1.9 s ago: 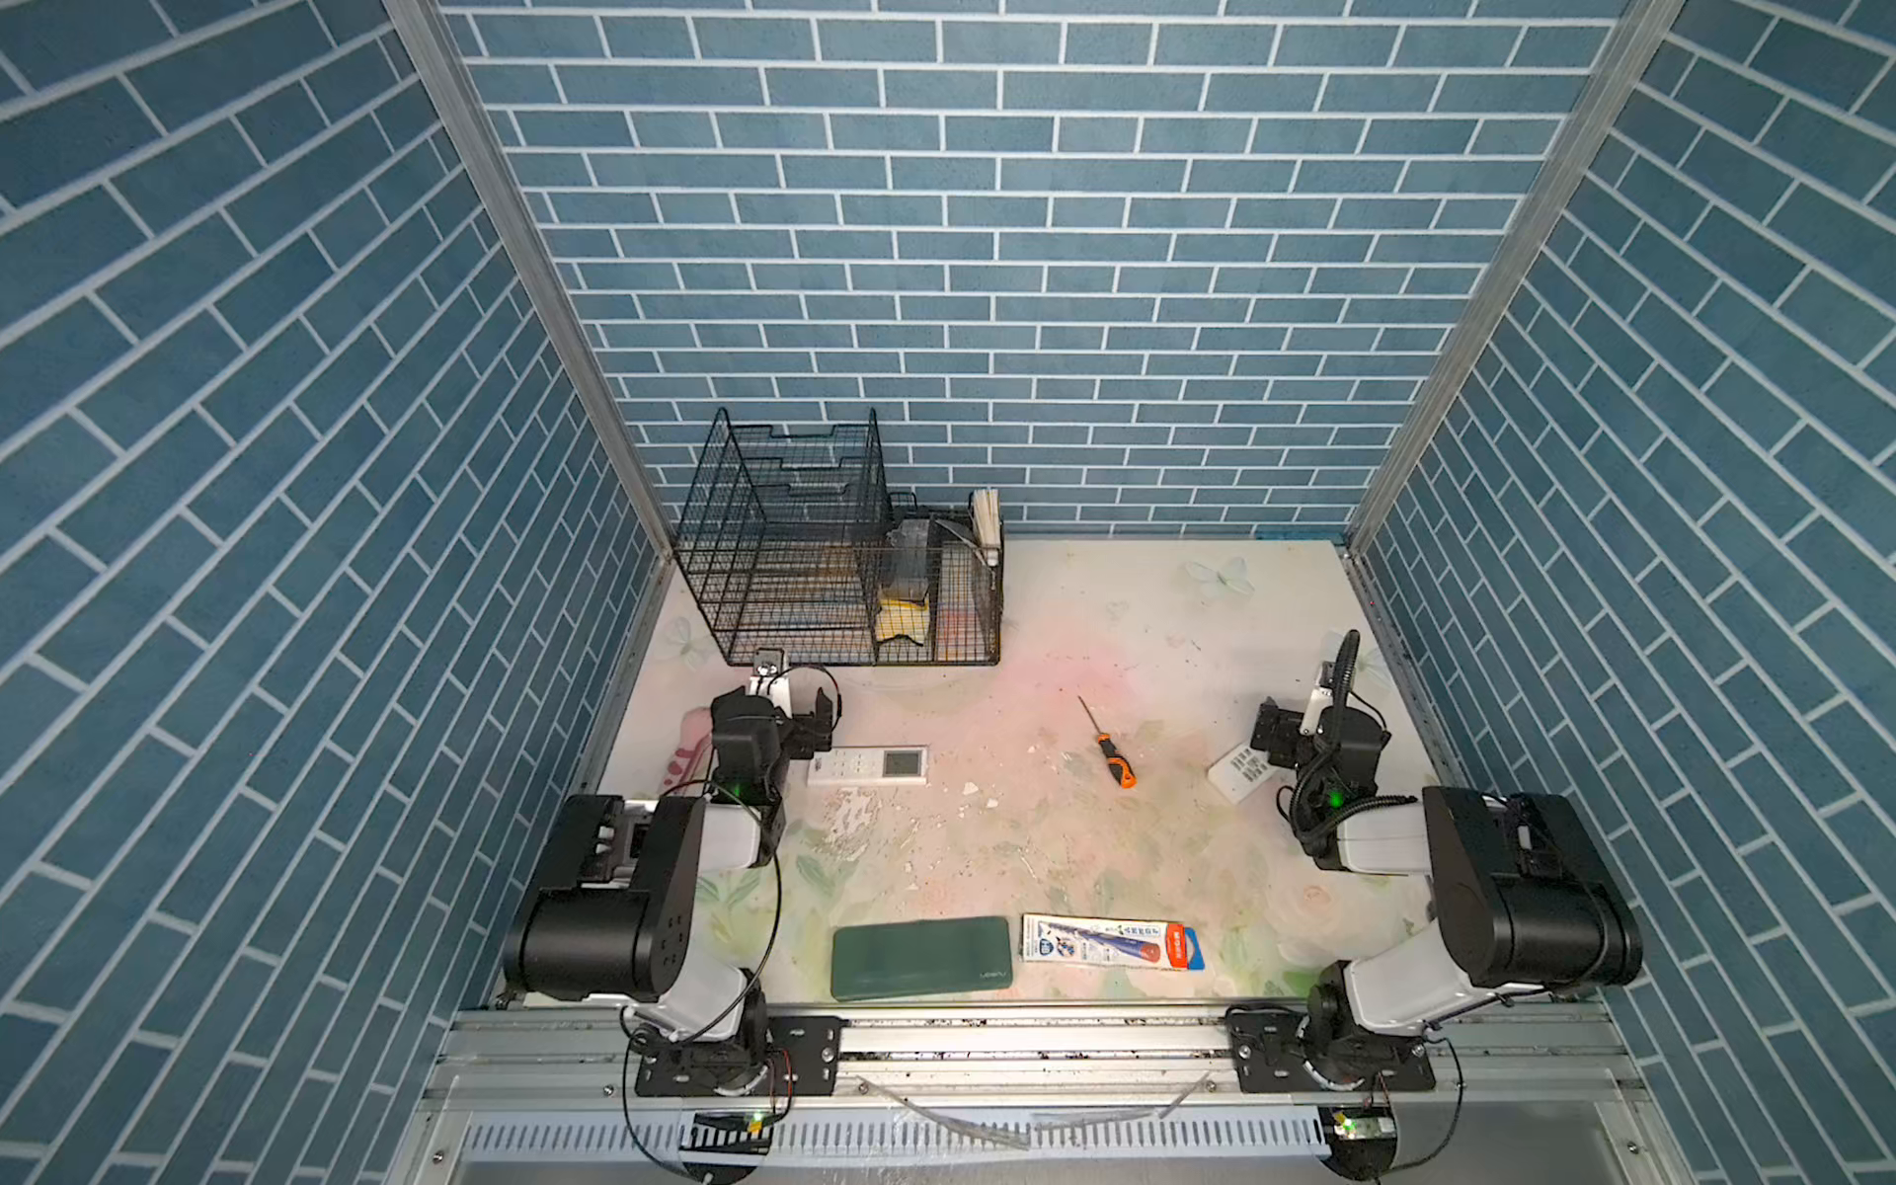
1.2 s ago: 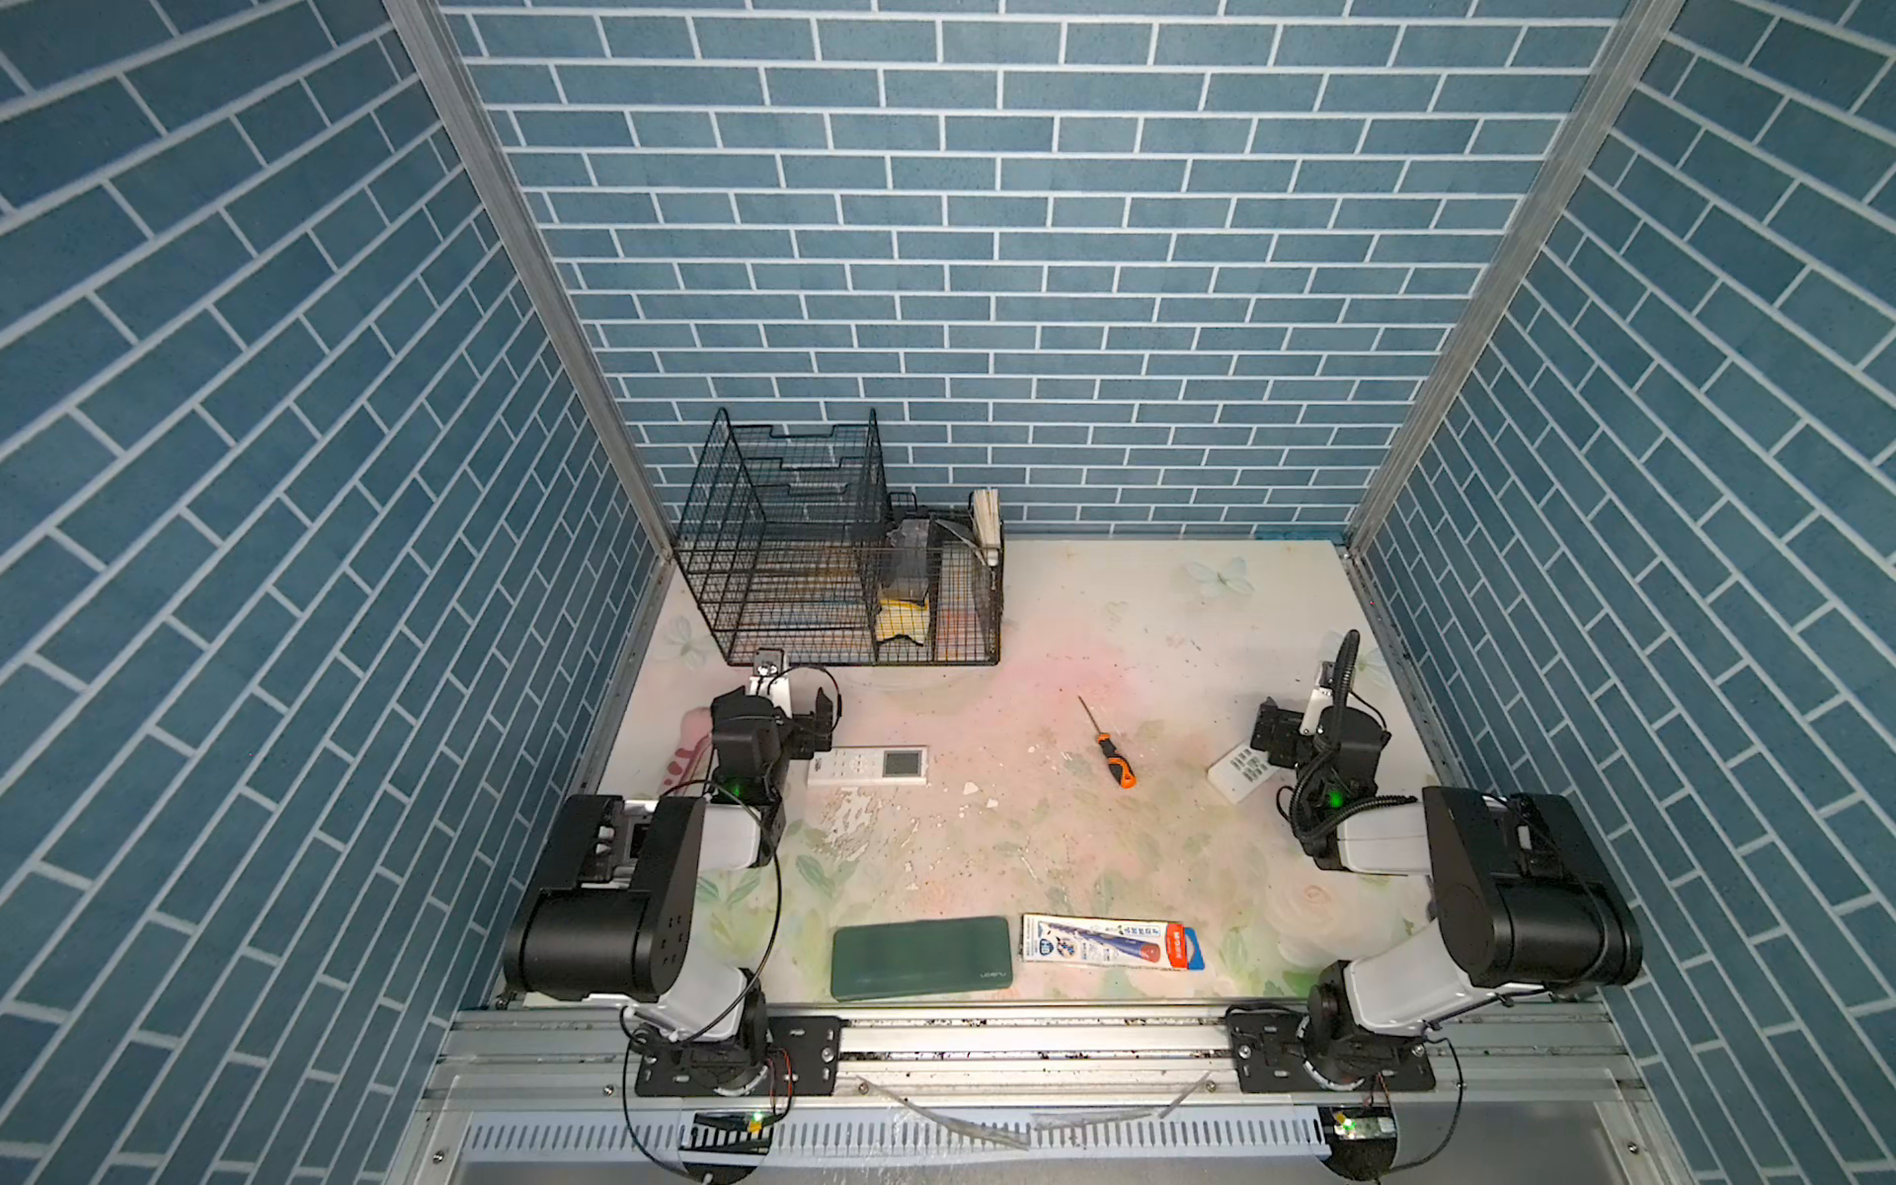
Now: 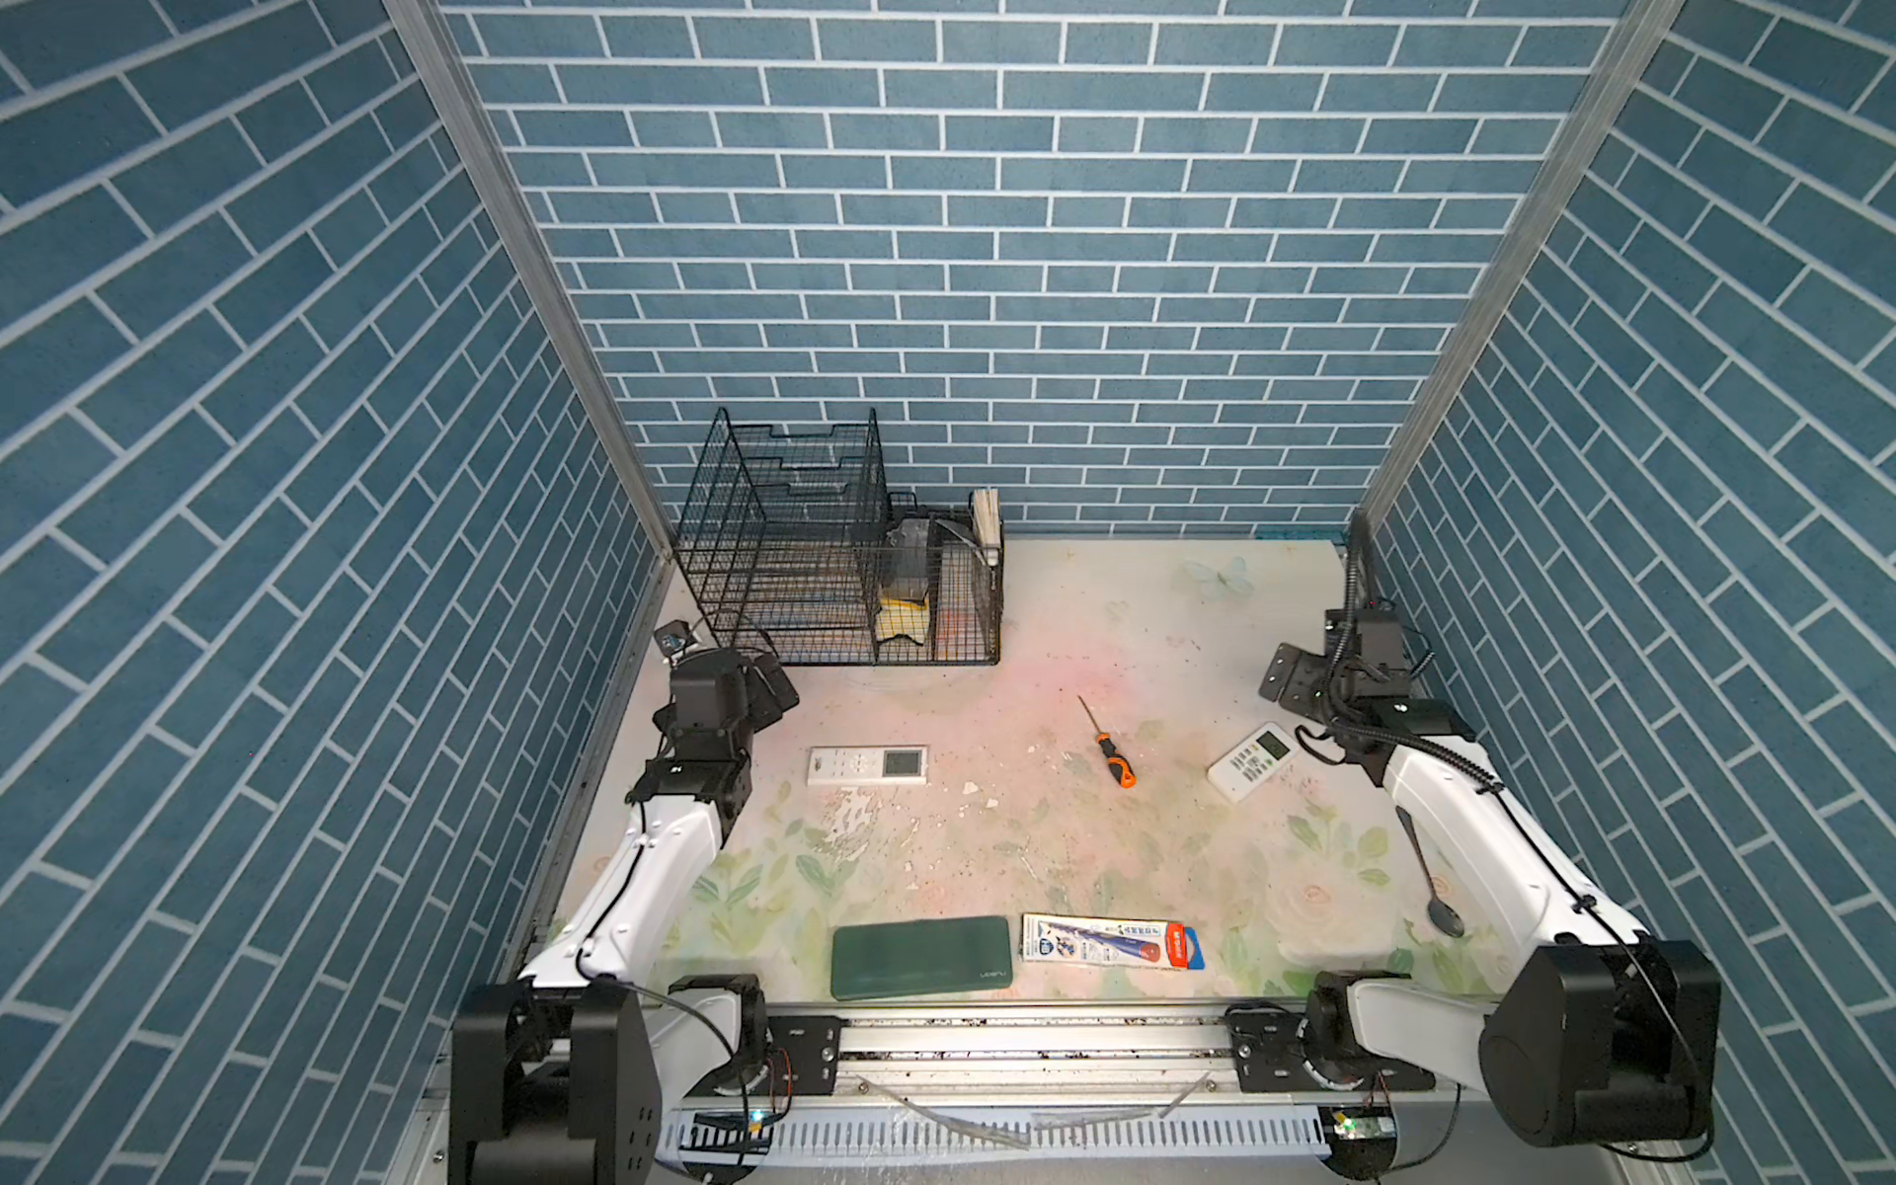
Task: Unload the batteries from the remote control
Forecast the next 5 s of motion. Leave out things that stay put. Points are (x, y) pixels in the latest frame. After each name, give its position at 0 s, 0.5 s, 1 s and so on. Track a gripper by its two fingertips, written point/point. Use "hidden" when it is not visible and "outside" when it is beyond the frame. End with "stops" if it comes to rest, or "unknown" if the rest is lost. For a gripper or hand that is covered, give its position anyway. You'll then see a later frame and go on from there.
white remote control: (1250, 761) (1250, 761) hidden hidden hidden hidden (1176, 702) (1164, 693) (1152, 683) (1147, 675) (1141, 667)
robot's left gripper: (700, 699)/(768, 663) (780, 698)/(854, 680) (797, 698)/(872, 685) (807, 698)/(883, 688) (813, 695)/(889, 685) (902, 675)/(975, 671) (1019, 667)/(1073, 662) (1092, 648)/(1134, 639) (1122, 651)/(1150, 643) (1137, 648)/(1149, 645) (1144, 643)/(1151, 640)
robot's right gripper: (1279, 671)/(1356, 702) (1221, 759)/(1293, 794) (1211, 762)/(1272, 799) (1220, 779)/(1272, 814) (1229, 781)/(1264, 803) (1207, 782)/(1247, 792) (1172, 755)/(1213, 757) (1147, 739)/(1185, 739) (1132, 727)/(1168, 726) stops

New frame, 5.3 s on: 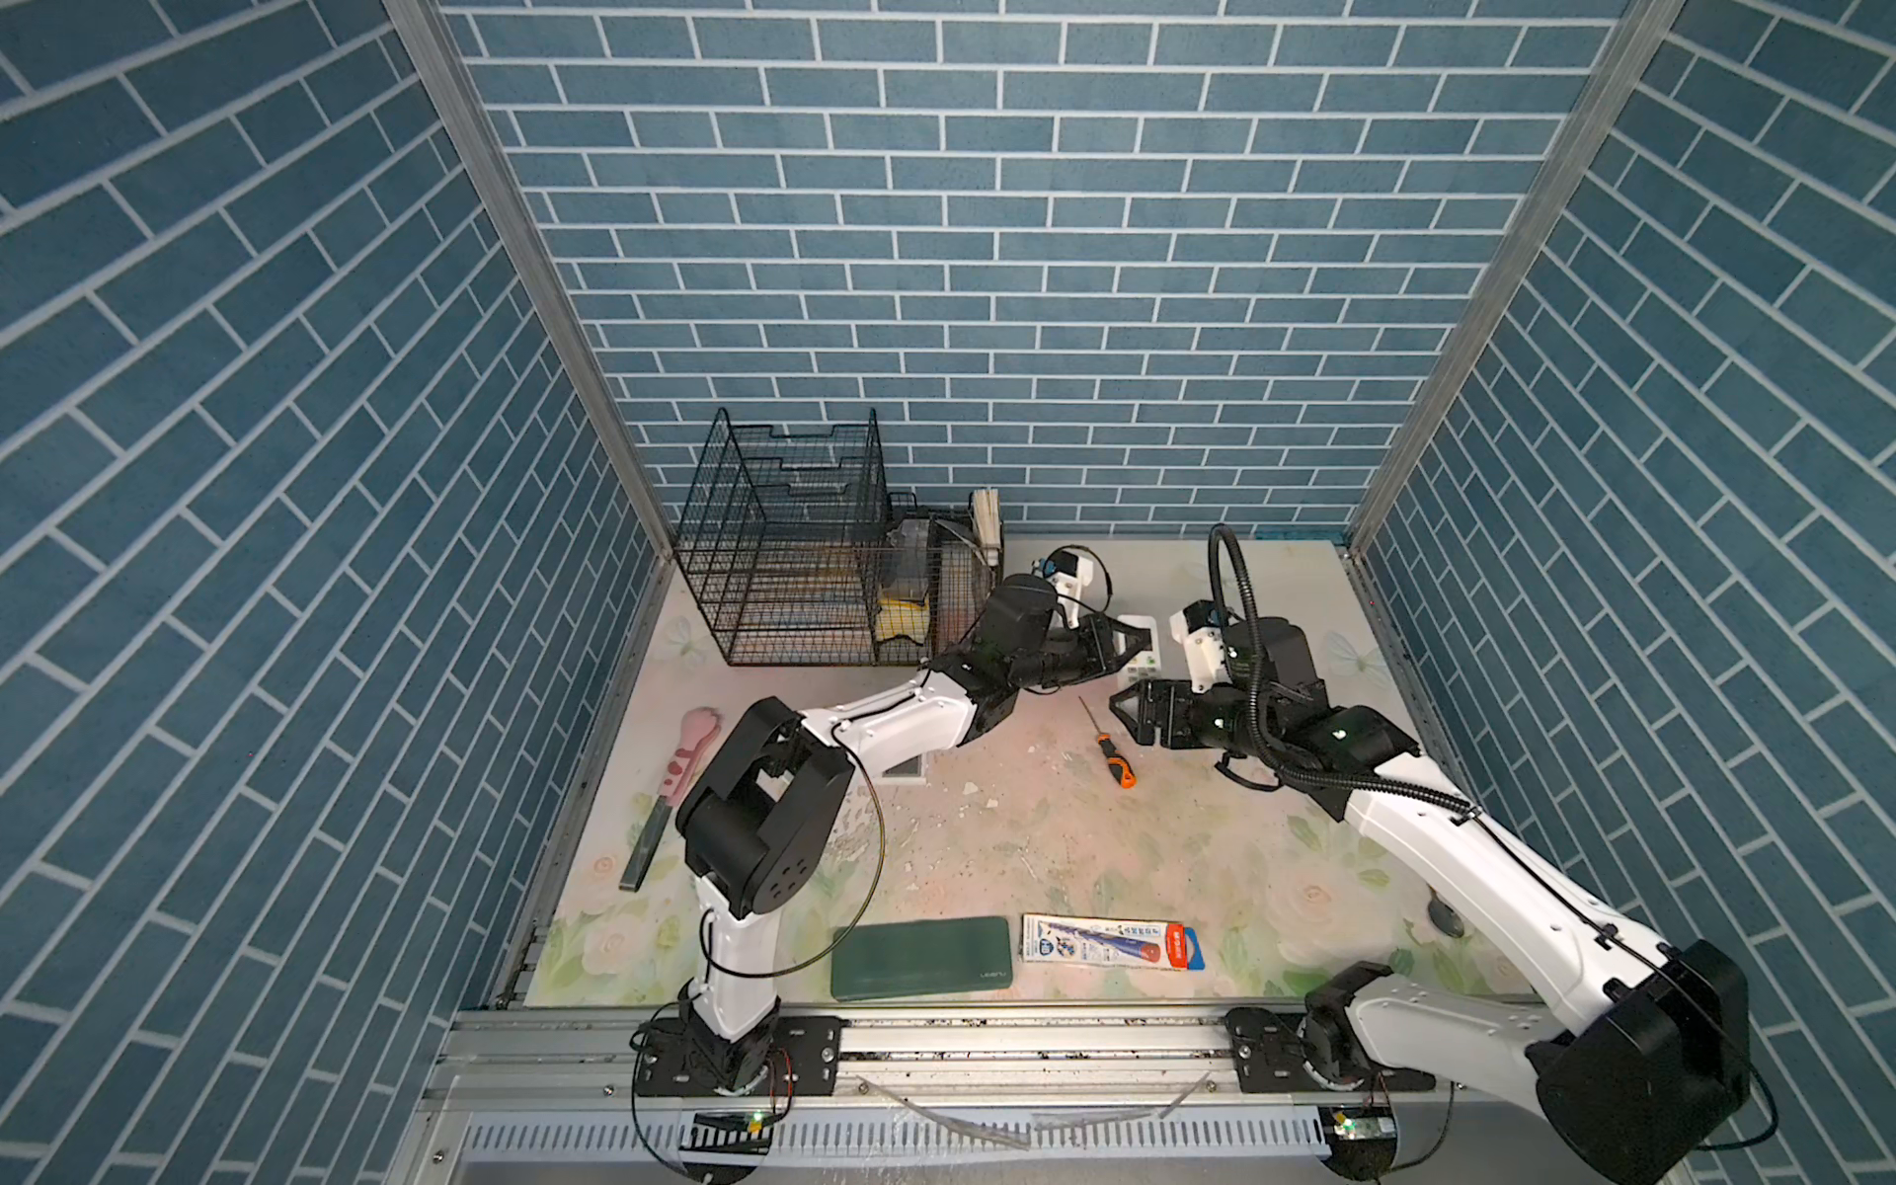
white remote control: (1138, 664) (1120, 637) (1132, 624) (1137, 620) (1140, 619) (1143, 619) (1145, 630) (1144, 660) (1127, 683) (1092, 687) (1058, 691)
robot's left gripper: (1139, 637)/(1147, 634) (1120, 601)/(1125, 599) (1136, 590)/(1140, 587) (1141, 579)/(1143, 576) (1146, 584)/(1148, 581) (1149, 582)/(1150, 579) (1136, 582)/(1143, 574) (1084, 582)/(1099, 569) (1031, 624)/(1061, 602) (1032, 653)/(1060, 623) (1043, 660)/(1063, 633)
robot's right gripper: (1113, 702)/(1166, 702) (1146, 665)/(1180, 671) (1147, 655)/(1163, 658) (1140, 649)/(1151, 650) (1133, 640)/(1139, 640) (1133, 641)/(1137, 642) (1136, 650)/(1139, 651) (1130, 683)/(1138, 682) (1135, 713)/(1146, 706) (1113, 705)/(1123, 696) (1086, 704)/(1096, 694)

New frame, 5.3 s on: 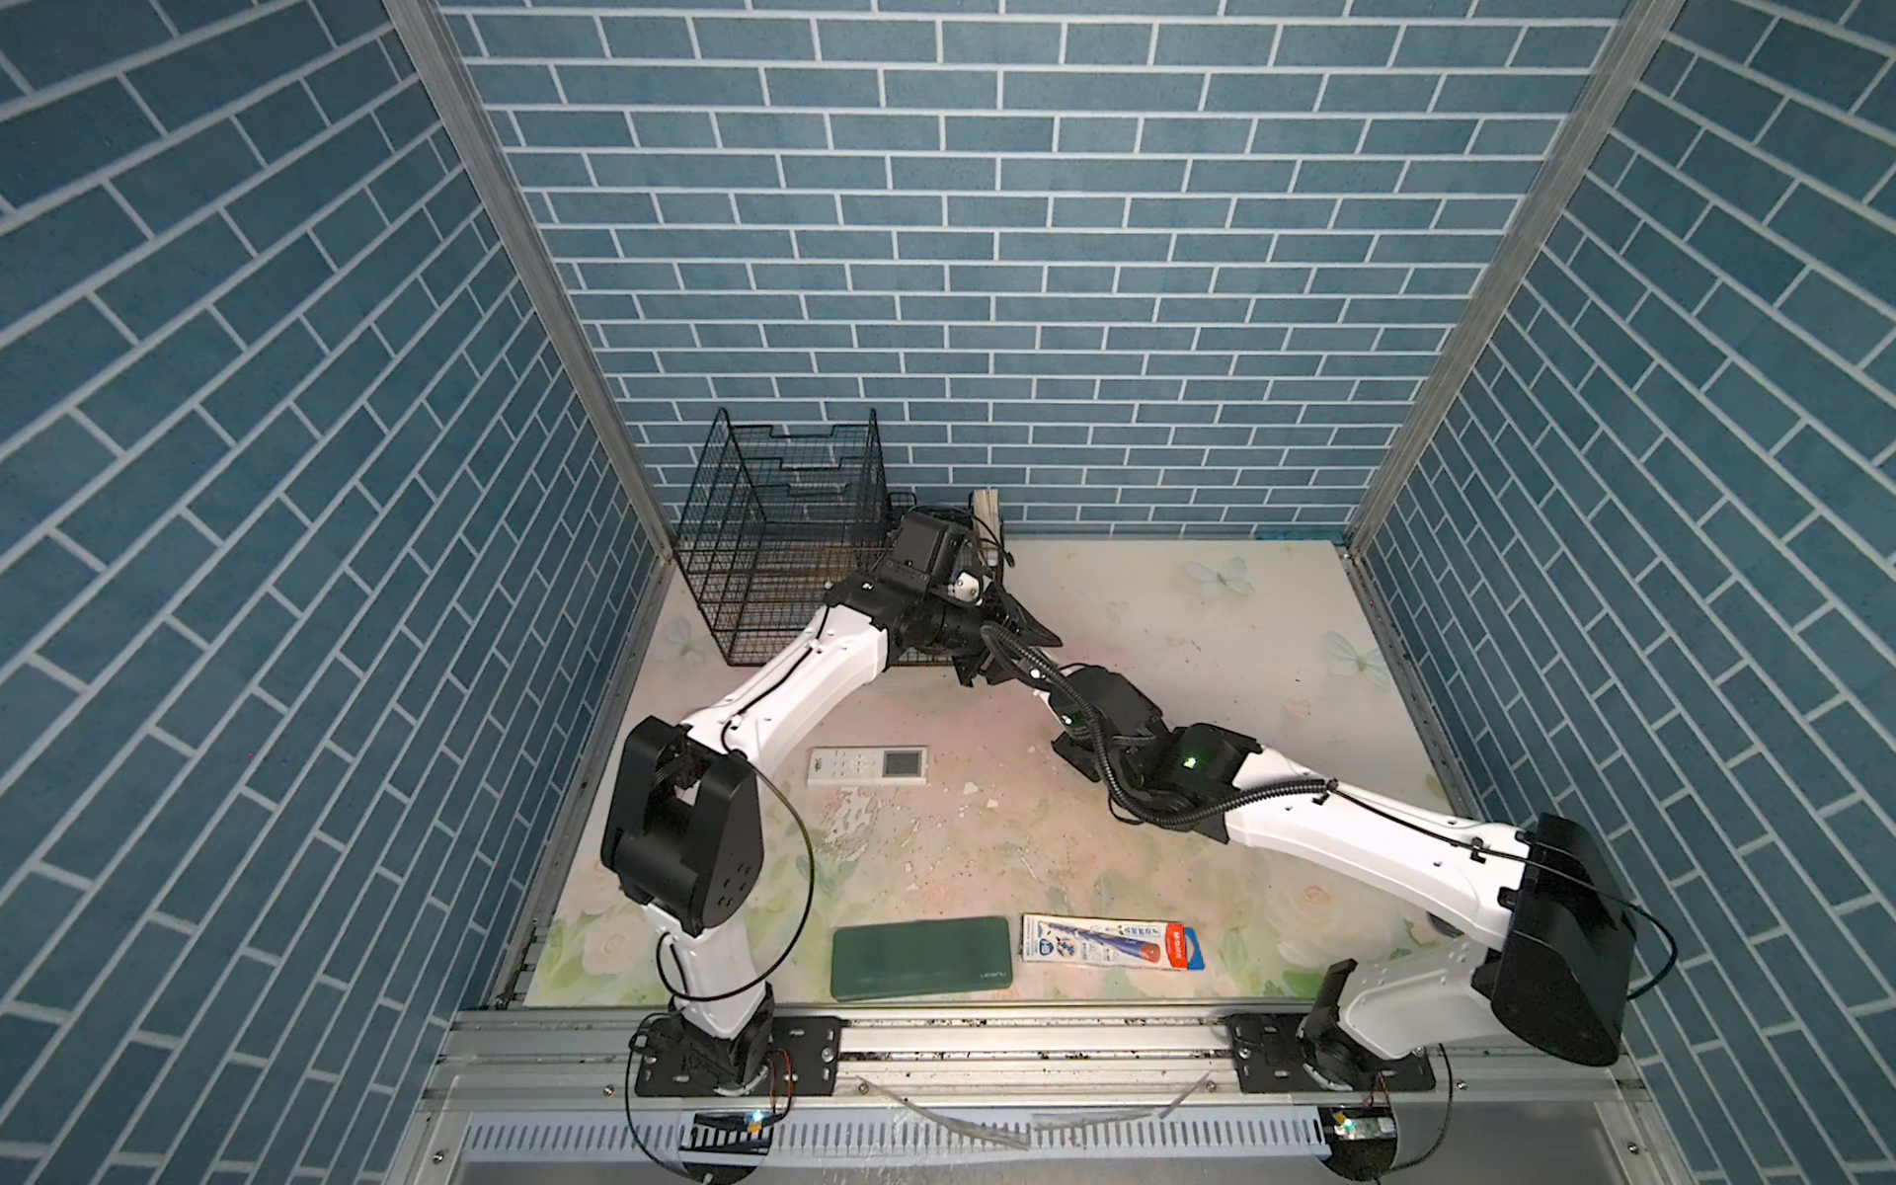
white remote control: (1037, 693) (1037, 693) (1037, 693) (1043, 685) (1054, 671) (1066, 652) (1069, 633) stops
robot's left gripper: (1046, 661)/(1060, 640) (1048, 660)/(1058, 645) (1048, 660)/(1056, 648) (1055, 647)/(1061, 637) (1055, 619)/(1060, 610) stops
robot's right gripper: (1079, 698)/(1087, 688) (1075, 692)/(1084, 682) (1079, 689)/(1087, 678) (1078, 681)/(1096, 662) (1088, 685)/(1126, 654) (1151, 655)/(1195, 650) (1149, 642)/(1184, 651) (1113, 646)/(1144, 654) (1100, 636)/(1128, 644) stops

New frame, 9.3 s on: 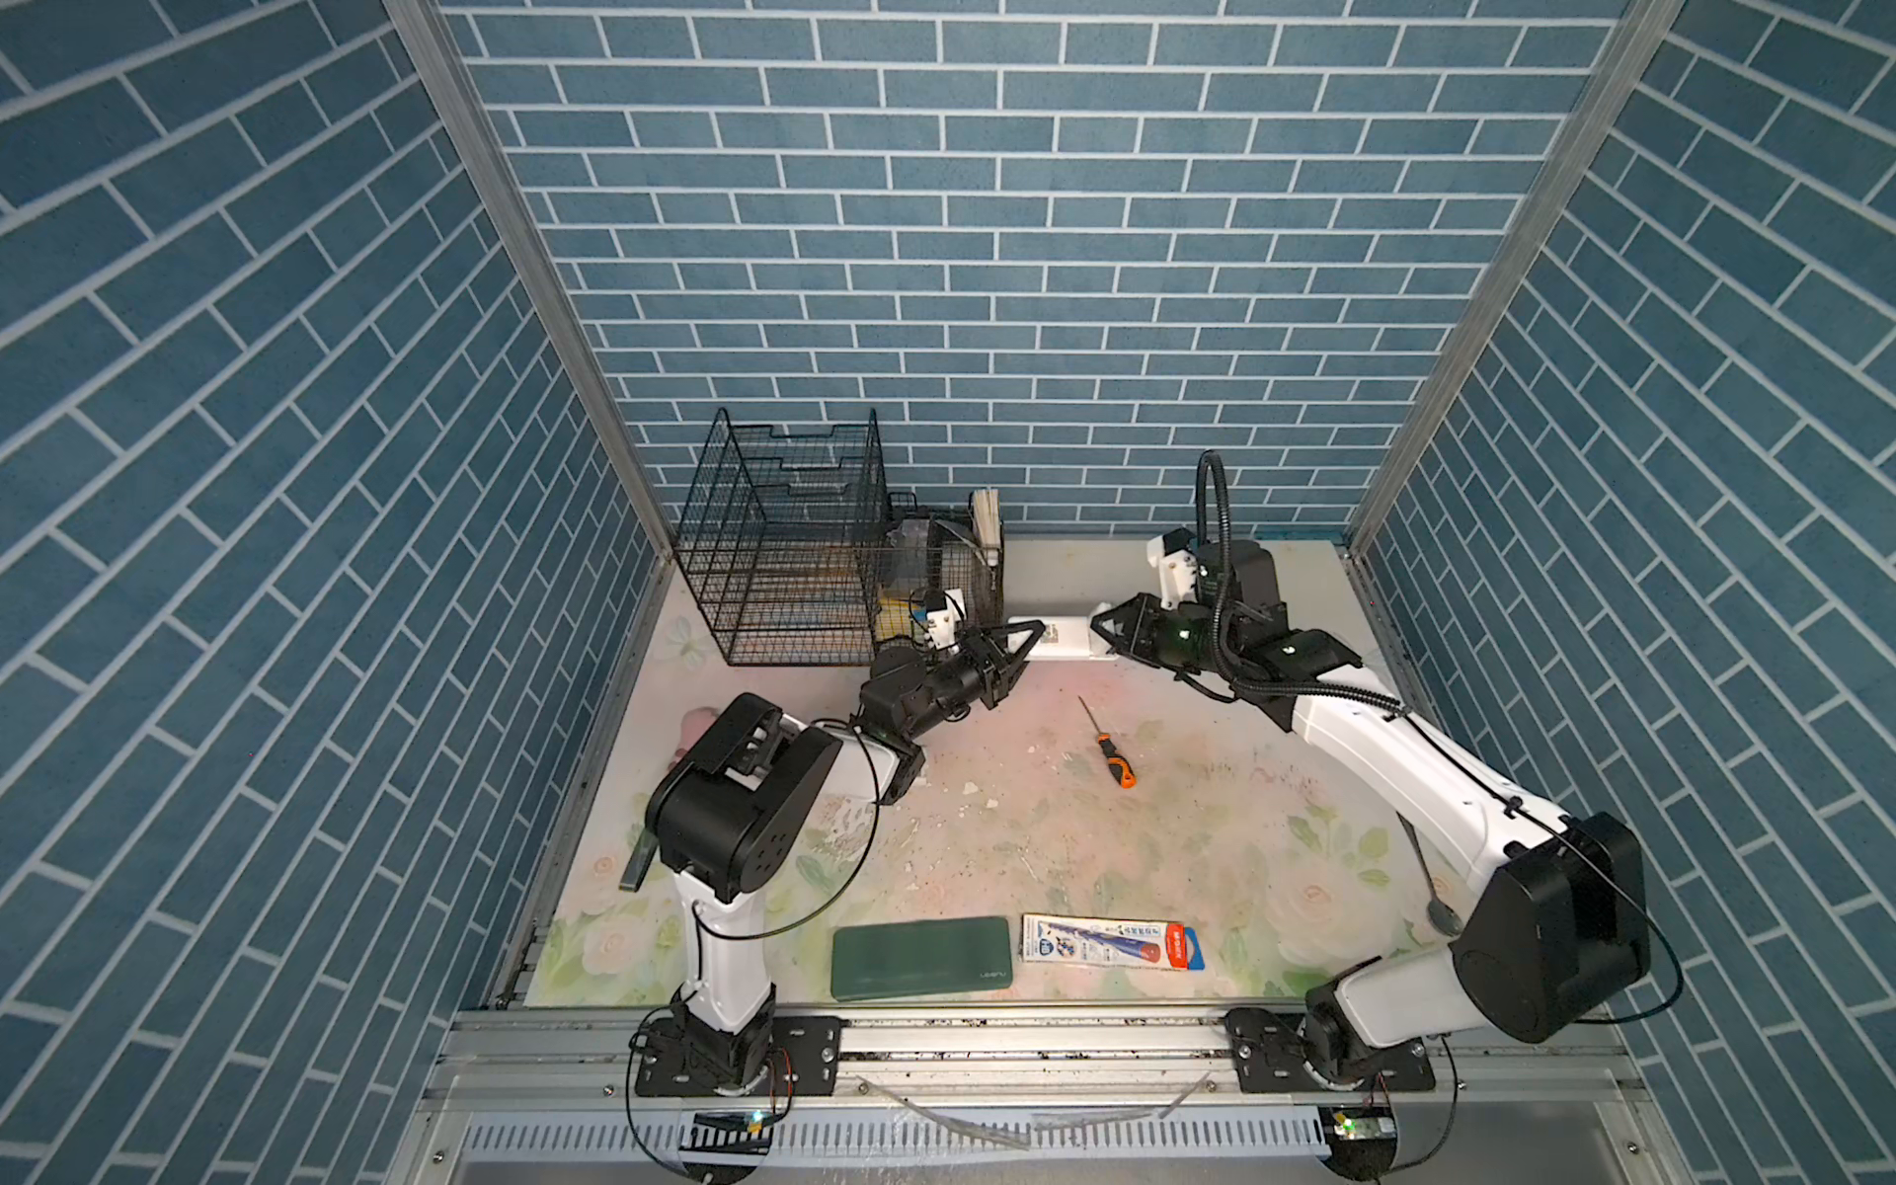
white remote control: (1063, 637) (1063, 641) (1058, 661) (1043, 698) (1032, 707) (1026, 708) (1024, 713) (1020, 720) (1013, 730) (1010, 740) (1014, 749)
white battery cover: (1105, 637) (1107, 637) (1108, 637) hidden hidden hidden hidden hidden (1271, 708) hidden hidden
robot's left gripper: (1043, 631)/(1043, 625) (1043, 631)/(1043, 625) (1041, 650)/(1042, 644) (1025, 685)/(1028, 680) (1015, 696)/(1019, 691) (1011, 700)/(1016, 696) (1010, 702)/(1014, 697) (1008, 708)/(1013, 703) (1002, 718)/(1008, 714) (1002, 733)/(1008, 729) (1003, 736)/(1010, 732)
robot's right gripper: (1094, 622)/(1100, 625) (1088, 619)/(1092, 620) (1110, 612)/(1114, 614) (1206, 635)/(1211, 636) (1245, 693)/(1250, 694) (1262, 697)/(1268, 697) (1267, 703)/(1273, 703) (1256, 710)/(1273, 711) (1249, 680)/(1275, 684) (1210, 679)/(1237, 683) (1209, 683)/(1236, 686)

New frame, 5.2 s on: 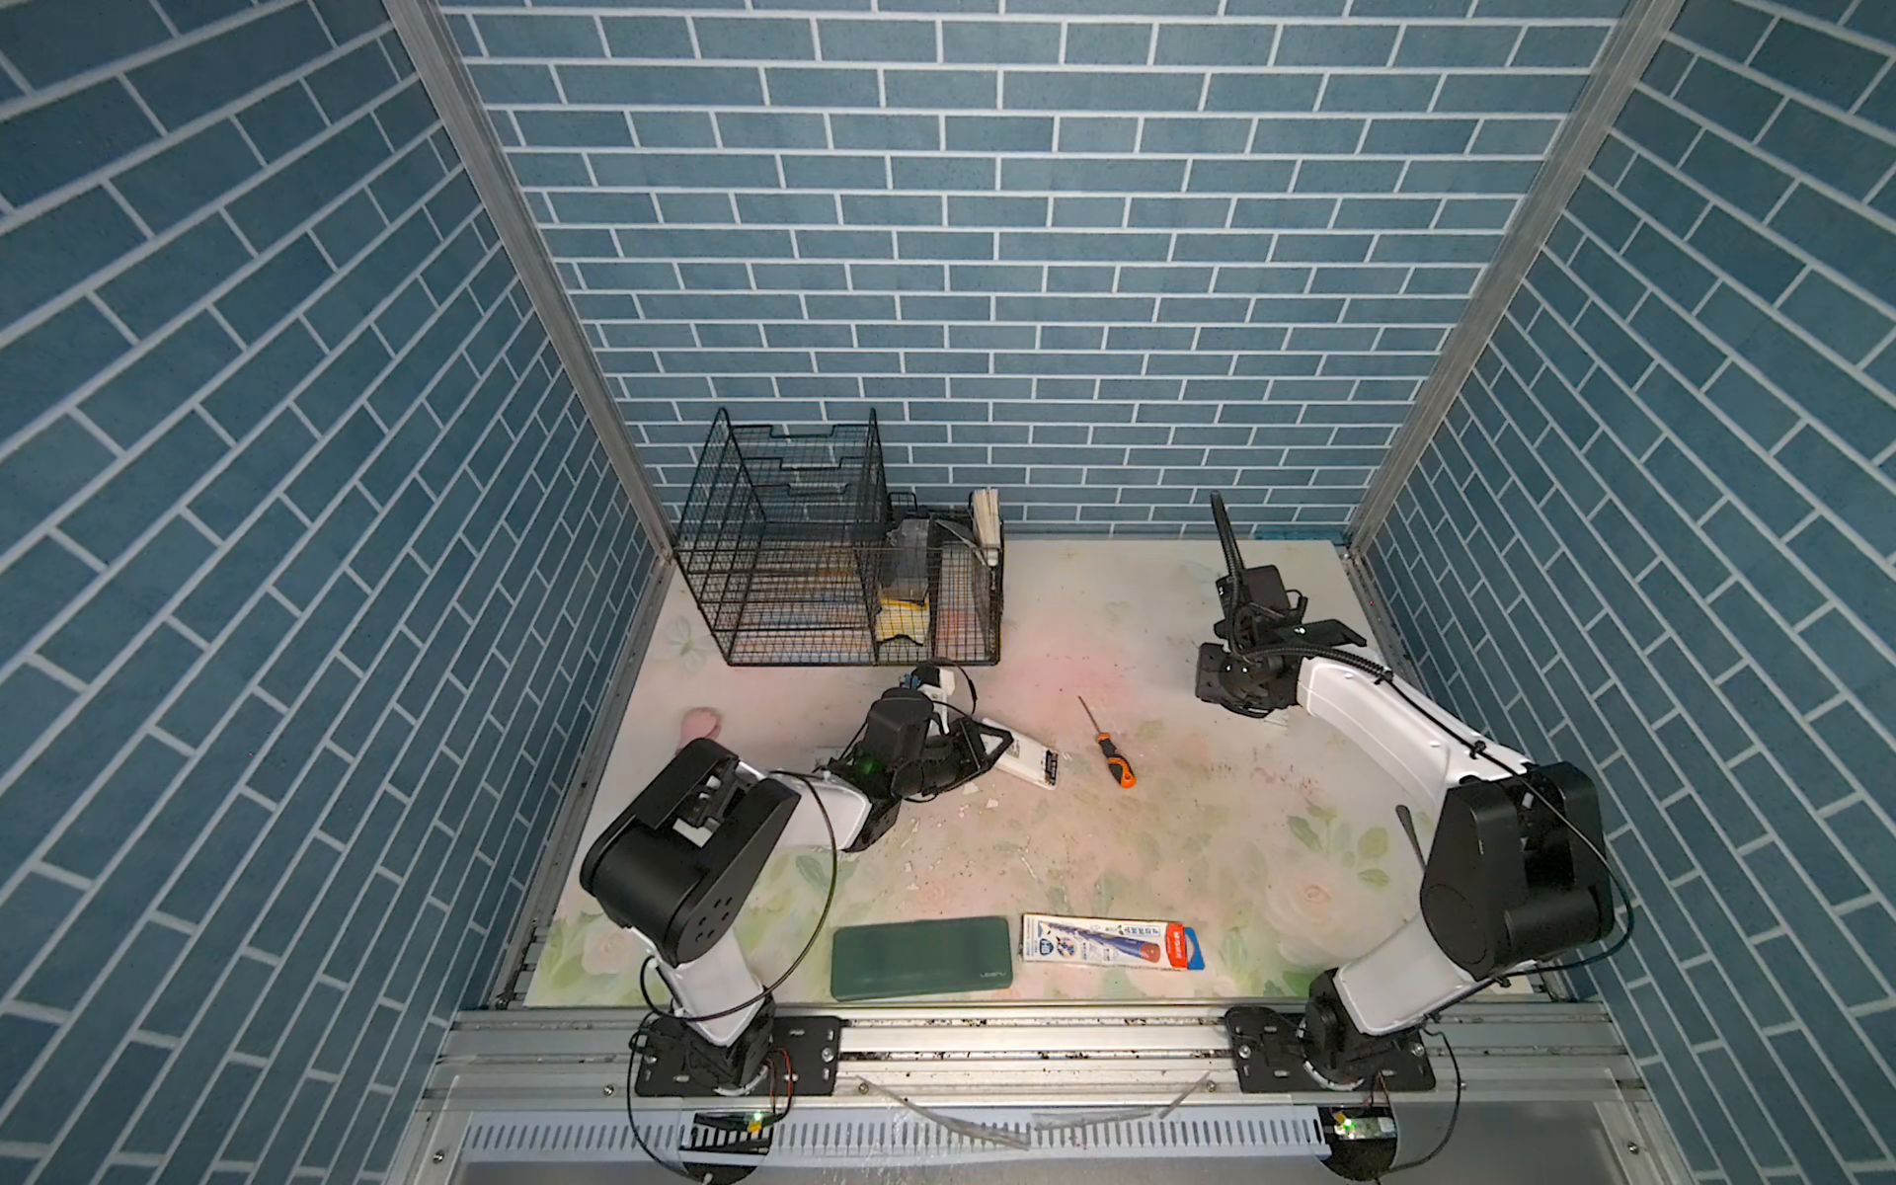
white remote control: (1016, 752) (1019, 758) (1019, 764) (1020, 771) (1022, 778) (1022, 782) stops
robot's left gripper: (1005, 741)/(1011, 737) (1006, 746)/(1016, 741) (1000, 759)/(1014, 752) (1001, 775)/(1019, 768) (992, 788)/(1017, 781) (982, 796)/(1010, 789) (974, 798)/(1005, 791) (973, 812)/(1006, 805) (996, 827)/(1029, 822) (987, 809)/(1026, 807) (977, 786)/(1017, 787)
robot's right gripper: (1209, 682)/(1236, 686) (1209, 682)/(1235, 686) (1207, 685)/(1234, 690) (1204, 690)/(1231, 694) (1200, 696)/(1227, 701) (1190, 694)/(1217, 699) (1184, 694)/(1210, 698) (1177, 697)/(1203, 701) (1172, 707)/(1199, 711) (1151, 733)/(1178, 734) (1121, 765)/(1150, 763)

